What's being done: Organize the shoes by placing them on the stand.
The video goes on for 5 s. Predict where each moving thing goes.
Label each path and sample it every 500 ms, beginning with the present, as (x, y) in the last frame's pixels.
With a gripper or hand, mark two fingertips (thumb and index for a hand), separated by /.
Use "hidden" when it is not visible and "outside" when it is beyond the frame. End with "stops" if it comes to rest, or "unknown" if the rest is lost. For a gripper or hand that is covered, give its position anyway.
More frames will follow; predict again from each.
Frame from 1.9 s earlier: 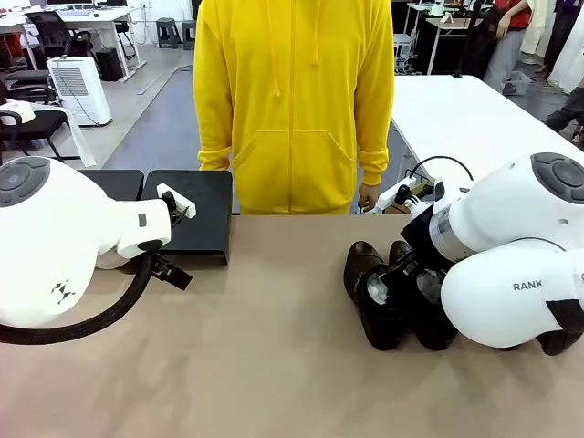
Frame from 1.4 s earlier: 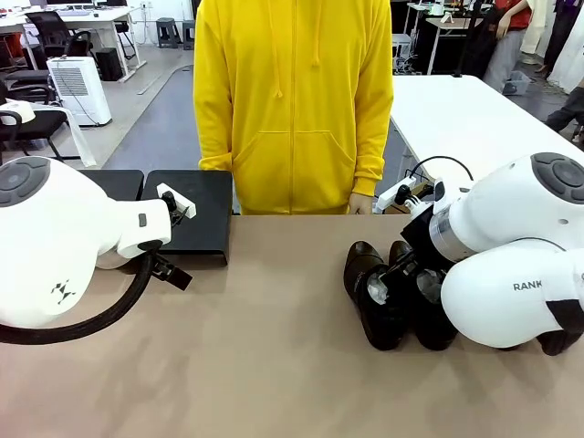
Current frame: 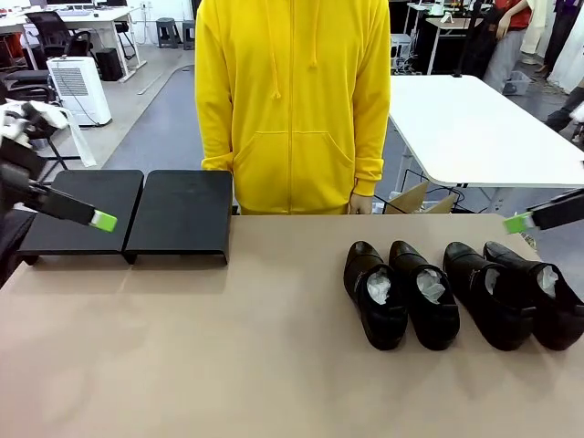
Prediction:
black leather shoe: (375, 295) (375, 295) (370, 279) (365, 263) (355, 222) (333, 153) (317, 130) (316, 122) (322, 116) (328, 114) (332, 116)
reddish-brown shoe brush: hidden hidden hidden hidden hidden hidden (261, 129) (285, 112) (307, 99) stops
hand on the left: outside outside outside outside outside outside (258, 119)/(264, 130) (286, 100)/(295, 103) (311, 83)/(324, 80) stops
hand on the right: (351, 213)/(359, 222) (350, 213)/(359, 222) (350, 218)/(366, 229) (349, 224)/(374, 235) (346, 198)/(372, 212) (328, 132)/(338, 162) (321, 109)/(319, 150) (328, 99)/(320, 144) (341, 96)/(323, 138) (350, 95)/(326, 136) (353, 98)/(329, 139)
robot's left gripper: (119, 230)/(92, 217) (87, 206)/(64, 198) (79, 206)/(56, 200) stops
robot's right gripper: (520, 217)/(497, 227) (582, 215)/(576, 218) (579, 218)/(577, 221) outside/(582, 226) outside/(582, 227) outside/(582, 228) outside (582, 233)/(574, 236) (579, 241)/(560, 243) (582, 238)/(561, 243) (560, 267)/(521, 276)

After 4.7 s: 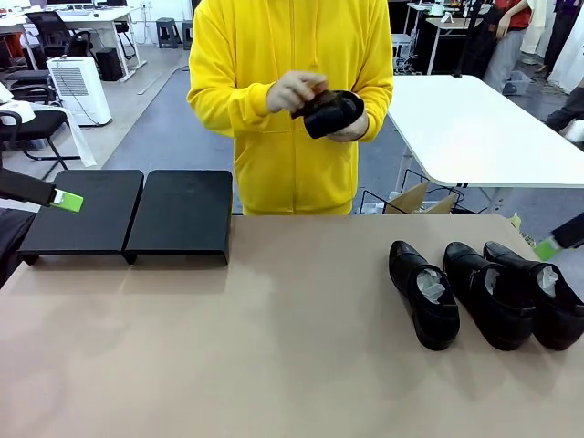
black leather shoe: (332, 113) (331, 118) (327, 116) (321, 112) (323, 141) (322, 152) (324, 157) (326, 162) (328, 166) (331, 167) (327, 163)
black leather shoe: (490, 296) (490, 296) (490, 296) (490, 296) (490, 296) (490, 296) (490, 296) (488, 296) (489, 296) (506, 260) (503, 242)
reddish-brown shoe brush: (310, 99) (313, 101) (305, 103) (296, 106) (305, 121) (313, 140) (320, 143) (320, 144) (323, 143) (325, 141) (312, 149)
hand on the left: (312, 82)/(326, 78) (315, 85)/(330, 83) (306, 89)/(319, 90) (295, 92)/(306, 99) (305, 108)/(318, 114) (317, 125)/(331, 133) (327, 127)/(343, 136) (327, 129)/(343, 137) (328, 127)/(344, 135) (325, 127)/(339, 133) (315, 135)/(328, 146)
hand on the right: (353, 95)/(328, 136) (352, 99)/(330, 141) (346, 102)/(332, 131) (339, 104)/(334, 118) (339, 116)/(346, 141) (336, 122)/(346, 147) (337, 123)/(346, 150) (340, 125)/(347, 153) (343, 129)/(352, 160) (343, 130)/(357, 162) (339, 129)/(351, 156)
robot's right gripper: (569, 247)/(535, 255) (556, 275)/(518, 282) (549, 267)/(519, 270) (540, 286)/(509, 288) (533, 289)/(503, 290) (526, 293)/(497, 293) (519, 300)/(493, 300) (510, 302)/(504, 302) (512, 302)/(509, 302) (534, 268)/(531, 268) (537, 240)/(534, 239)

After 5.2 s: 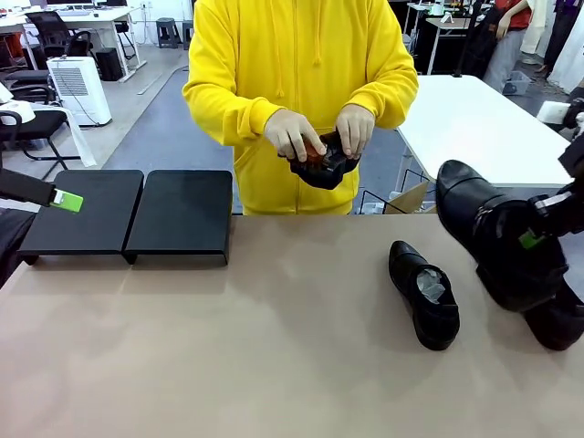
black leather shoe: (325, 162) (323, 160) (319, 133) (333, 121) (351, 116) (362, 113) (370, 111) (378, 115) (379, 121) (387, 124) (396, 123)
black leather shoe: (500, 237) (498, 244) (419, 282) (349, 315) (310, 342) (308, 356) stops
reddish-brown shoe brush: (306, 153) (316, 147) (295, 129) (304, 113) (321, 101) (333, 97) (340, 98) (342, 99) (346, 105) (345, 115) (335, 116)
hand on the left: (310, 140)/(324, 152) (319, 130)/(334, 140) (297, 114)/(302, 130) (308, 98)/(311, 108) (322, 86)/(330, 87) (331, 82)/(343, 78) (339, 82)/(352, 78) (344, 83)/(359, 80) (351, 89)/(367, 88) (350, 99)/(365, 99) (338, 101)/(352, 101)
hand on the right: (338, 128)/(348, 153) (335, 125)/(343, 152) (338, 112)/(343, 139) (348, 102)/(352, 133) (360, 97)/(357, 130) (366, 96)/(347, 129) (367, 97)/(341, 128) (375, 99)/(358, 138) (384, 101)/(372, 152) (390, 104)/(383, 152) (393, 103)/(390, 152)
robot's left gripper: (77, 205)/(52, 199) (77, 205)/(52, 199) (78, 205)/(53, 199) (78, 205)/(52, 199) (78, 205)/(52, 199) (78, 205)/(52, 199) (78, 205)/(52, 199) (78, 205)/(52, 199) (78, 205)/(52, 199) (80, 207)/(55, 200) (157, 226)/(117, 220)
robot's right gripper: (526, 245)/(524, 245) (529, 251)/(526, 250) (446, 289)/(443, 289) (352, 320)/(349, 320) (326, 353)/(323, 353) (335, 358)/(318, 355) (356, 356)/(312, 348) (370, 359)/(316, 351) (368, 358)/(314, 349) (404, 323)/(347, 323) (567, 304)/(496, 277)

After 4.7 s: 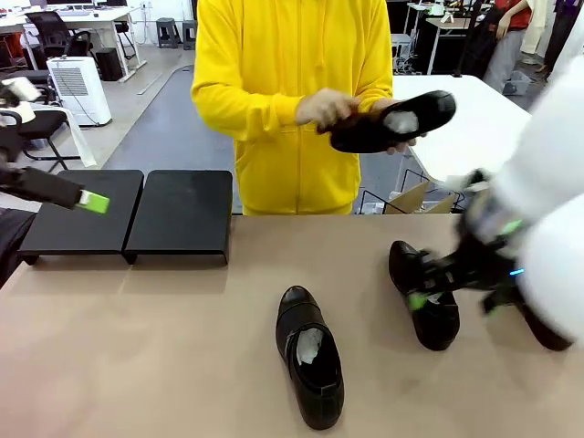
black leather shoe: (391, 123) (399, 123) (396, 113) (401, 103) (399, 106) (386, 117) (374, 124) (378, 124) (374, 125) (364, 128) (373, 132)
black leather shoe: (310, 357) (310, 357) (310, 357) (310, 357) (310, 357) (310, 357) (310, 357) (310, 357) (314, 356) (312, 354) (269, 308)
reddish-brown shoe brush: (340, 117) (332, 115) (346, 104) (356, 99) (347, 101) (342, 106) (350, 105) (352, 112) (357, 108) (370, 98) (366, 106)
hand on the left: (345, 100)/(360, 101) (334, 102)/(348, 100) (342, 92)/(357, 91) (350, 87)/(365, 91) (342, 87)/(357, 84) (344, 91)/(359, 88) (354, 89)/(371, 87) (356, 97)/(373, 96) (362, 92)/(379, 89) (372, 80)/(389, 75) (370, 90)/(387, 89)
hand on the right: (395, 103)/(391, 152) (392, 102)/(390, 152) (382, 99)/(362, 126) (383, 96)/(367, 118) (383, 96)/(368, 120) (381, 96)/(368, 142) (383, 100)/(370, 152) (387, 101)/(383, 151) (385, 101)/(380, 151) (379, 105)/(366, 154) (384, 110)/(370, 159)
robot's left gripper: (101, 207)/(74, 202) (187, 261)/(142, 248) (189, 262)/(144, 250) (303, 349)/(243, 344) (356, 329)/(298, 335) (379, 369)/(321, 377) (375, 351)/(321, 360) (379, 355)/(331, 363) (359, 357)/(338, 361) (340, 357)/(338, 358) (316, 338)/(314, 338)
robot's right gripper: (474, 311)/(410, 303) outside/(521, 275) outside/(525, 283) stops

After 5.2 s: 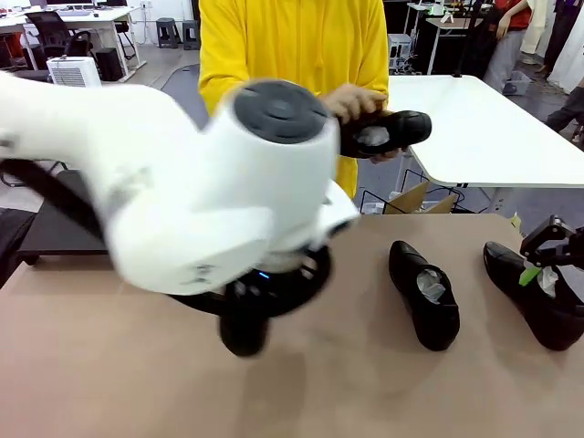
black leather shoe: (378, 134) (387, 136) (381, 125) (388, 126) (392, 130) (382, 153) (367, 166) (352, 178) (357, 246) (367, 287) (370, 297)
black leather shoe: (248, 285) (137, 190) (130, 184) (139, 189) (147, 195) (151, 203) (152, 205) stops
reddish-brown shoe brush: (362, 111) (340, 122) (356, 109) (351, 114) (338, 121) (296, 130) (280, 137) (271, 143) (271, 150) stops
hand on the left: (369, 96)/(385, 97) (346, 108)/(360, 106) (352, 96)/(366, 96) (348, 102)/(363, 104) (337, 108)/(350, 115) (296, 117)/(302, 132) (280, 124)/(285, 141) (271, 130)/(276, 148) (272, 138)/(273, 156) stops
hand on the right: (387, 112)/(374, 161) (385, 114)/(381, 162) (378, 108)/(355, 141) (380, 109)/(360, 137) (380, 114)/(366, 138) (374, 134)/(376, 164) (359, 144)/(374, 171) (342, 152)/(370, 173) (347, 217)/(380, 235) (362, 259)/(391, 273) (361, 254)/(387, 268)
robot's left gripper: (282, 303)/(280, 302) (162, 199)/(160, 198) (147, 183)/(145, 182) (156, 191)/(154, 190) (161, 198)/(159, 197) (161, 204)/(158, 203) (171, 203)/(149, 198) (180, 203)/(139, 194) (181, 205)/(139, 195) (183, 204)/(141, 195) (170, 216)/(122, 206)
robot's right gripper: outside/(525, 282) outside/(525, 282) outside/(525, 281) outside/(525, 281) outside/(525, 281) outside/(525, 281) outside/(525, 281) outside/(525, 281) outside/(525, 281) outside/(526, 282) outside/(575, 310)

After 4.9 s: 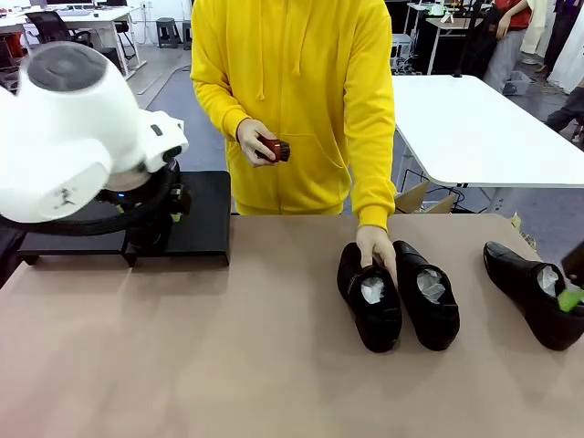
black leather shoe: (425, 295) (425, 295) (425, 295) (425, 295) (425, 295) (427, 292) (400, 170) (325, 127) (311, 133) (308, 130) (318, 119)
reddish-brown shoe brush: (273, 151) (264, 153) (273, 153) (270, 155) (260, 153) (254, 152) (269, 156) (264, 152) (272, 122) (296, 106) (304, 101)
hand on the left: (275, 139)/(274, 158) (265, 141)/(265, 162) (273, 141)/(276, 161) (270, 143)/(271, 163) (260, 142)/(256, 163) (255, 141)/(249, 162) (270, 144)/(269, 165) (264, 141)/(266, 162) (273, 110)/(271, 128) (298, 91)/(310, 87) (307, 88)/(319, 84)
hand on the right: (365, 266)/(395, 282) (347, 209)/(356, 213) (334, 202)/(337, 210) (372, 203)/(380, 211) (393, 247)/(432, 259) (406, 275)/(457, 287) (375, 187)/(412, 155) (329, 106)/(316, 151) (315, 108)/(313, 154) (321, 106)/(317, 151) (333, 98)/(321, 143)
robot's left gripper: (177, 216)/(129, 207) (173, 229)/(129, 215) stops
robot's right gripper: outside/(563, 304) outside outside outside outside/(542, 263) outside/(550, 267) outside outside outside/(548, 270) (548, 278)/(499, 273) (550, 290)/(501, 285)

